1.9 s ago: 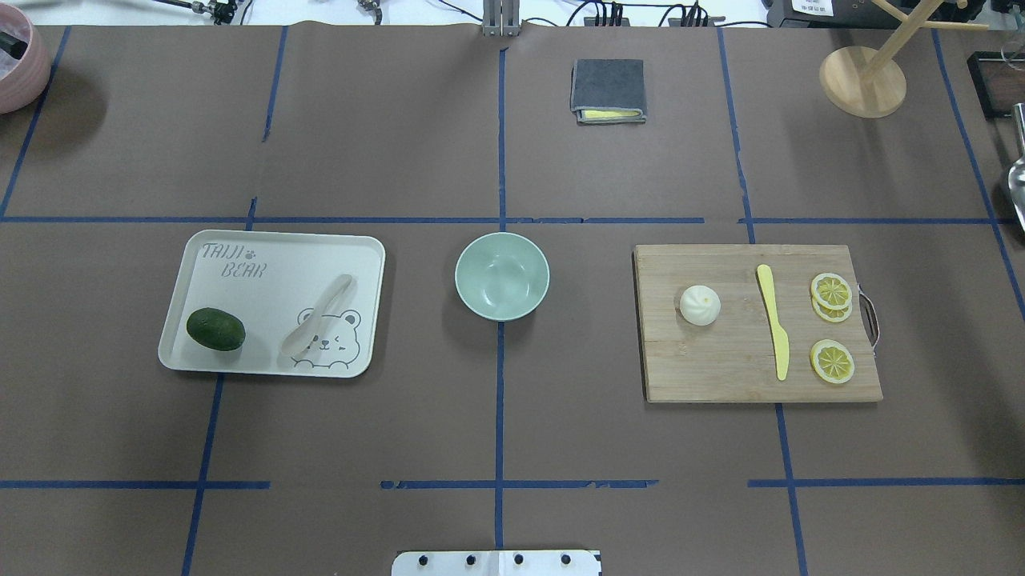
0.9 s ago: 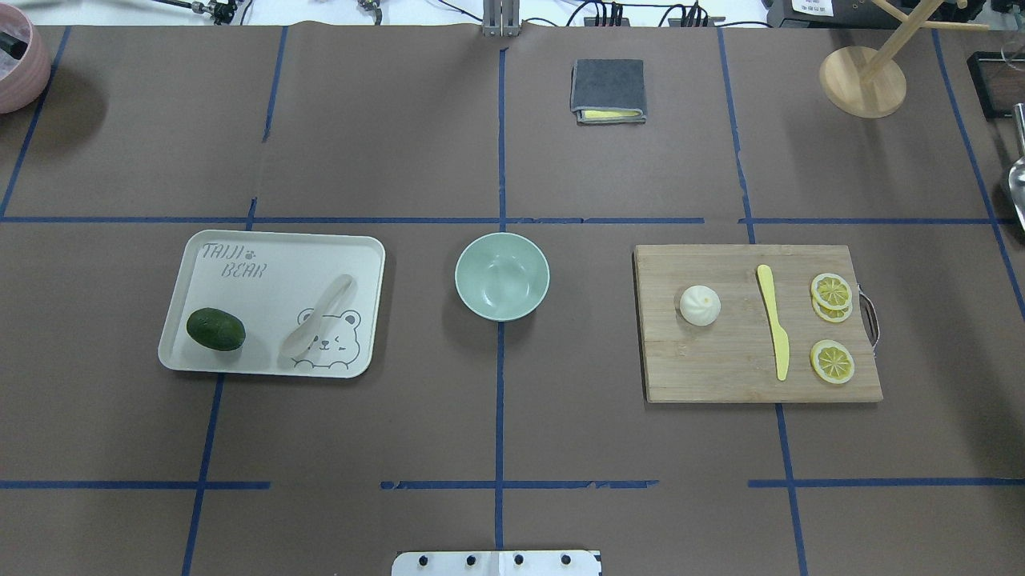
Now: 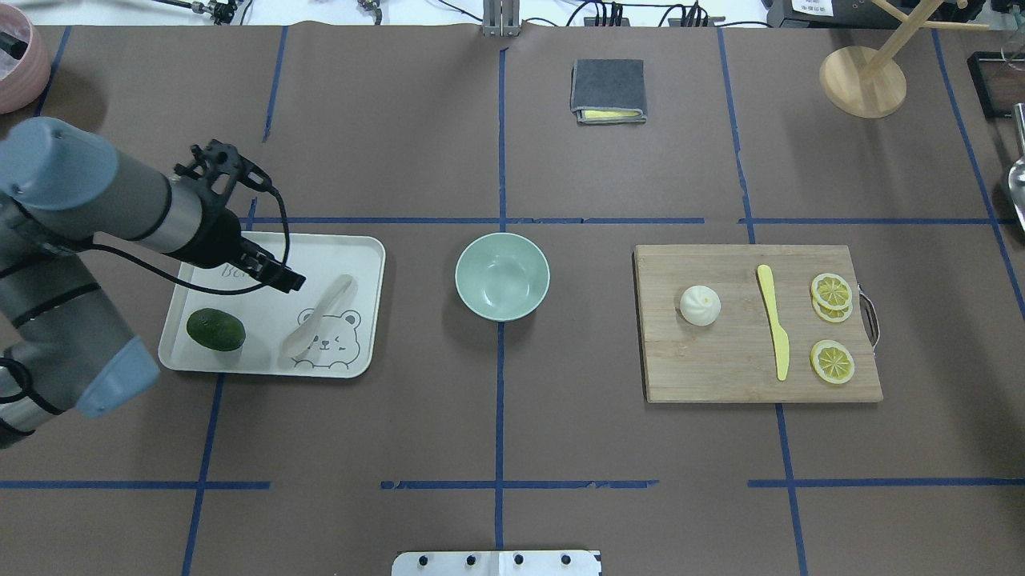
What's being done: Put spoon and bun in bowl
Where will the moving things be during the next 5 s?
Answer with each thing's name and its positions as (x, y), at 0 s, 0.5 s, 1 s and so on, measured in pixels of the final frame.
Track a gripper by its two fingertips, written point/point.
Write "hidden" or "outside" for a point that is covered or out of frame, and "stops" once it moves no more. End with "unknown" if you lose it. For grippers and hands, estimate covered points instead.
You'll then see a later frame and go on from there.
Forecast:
white ceramic spoon: (317, 317) (317, 317) (317, 317) (317, 317) (345, 304) (398, 281) (453, 268) (509, 262) (519, 261) stops
robot's left gripper: (254, 252)/(296, 282) (301, 281)/(340, 312) (304, 285)/(338, 313) (304, 290)/(336, 315) (318, 302)/(326, 308) (373, 282)/(376, 284) (492, 237)/(496, 239) (503, 240)/(515, 246) (462, 229)/(510, 249) (335, 199)/(386, 226) (214, 168)/(262, 196)
robot's right gripper: outside outside outside outside outside outside outside outside (997, 243)/outside (846, 224)/(905, 224) (699, 266)/(763, 263)

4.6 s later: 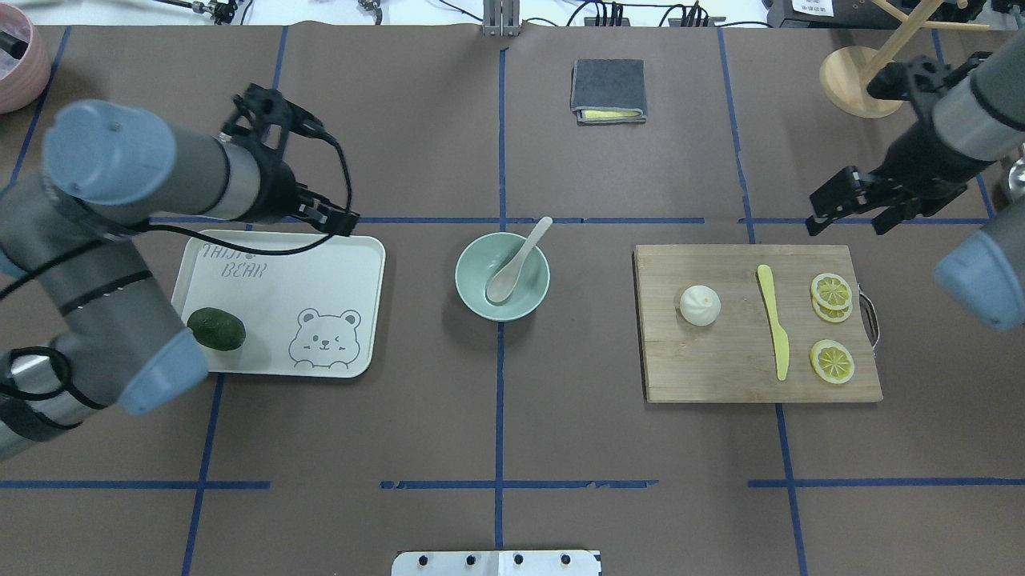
white round bun: (700, 306) (700, 306) (700, 306) (700, 306) (699, 307) (695, 310) (668, 301) (586, 268) (527, 257) (506, 273) (484, 288)
robot's left gripper: (299, 191)/(348, 218) (208, 167)/(256, 195) (200, 167)/(250, 196) (200, 167)/(250, 195) (200, 167)/(250, 195) (200, 167)/(250, 195) (200, 166)/(250, 195) (191, 171)/(242, 201) (190, 171)/(241, 201) (187, 172)/(238, 202) (163, 186)/(214, 216)
robot's right gripper: (807, 231)/(870, 230) (680, 271)/(743, 269) (660, 277)/(718, 283) (676, 286)/(729, 293) (687, 297)/(720, 301) (683, 302)/(714, 306) (678, 298)/(686, 299) (585, 254)/(593, 256) (522, 242)/(530, 245) (491, 246)/(538, 264) (581, 215)/(640, 238)

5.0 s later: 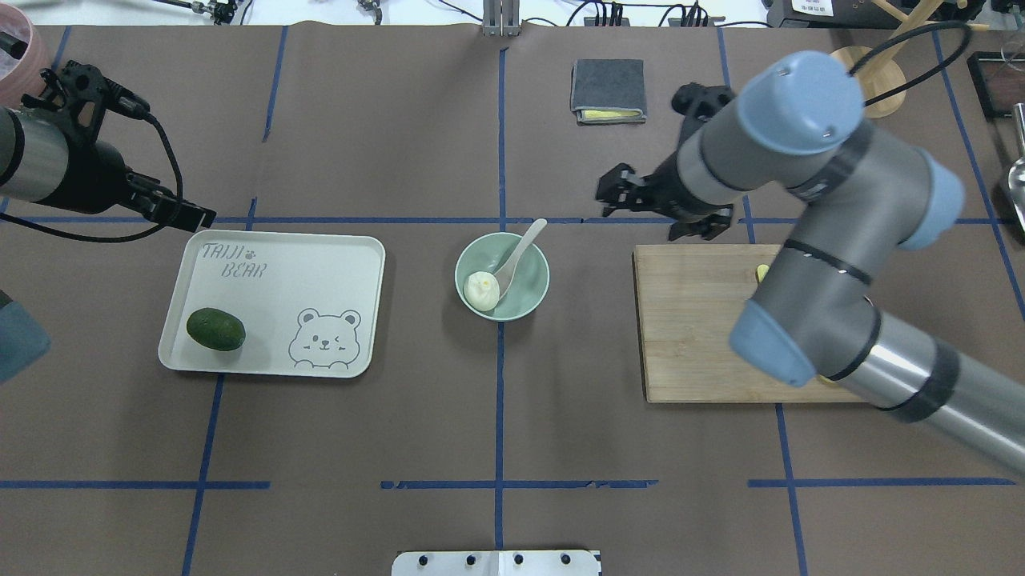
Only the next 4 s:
robot's left gripper: (159, 187)/(211, 217) (72, 169)/(123, 206) outside outside outside outside outside outside outside
robot's right gripper: (600, 212)/(660, 234) (811, 182)/(873, 187) (1006, 198)/outside outside outside outside outside outside outside

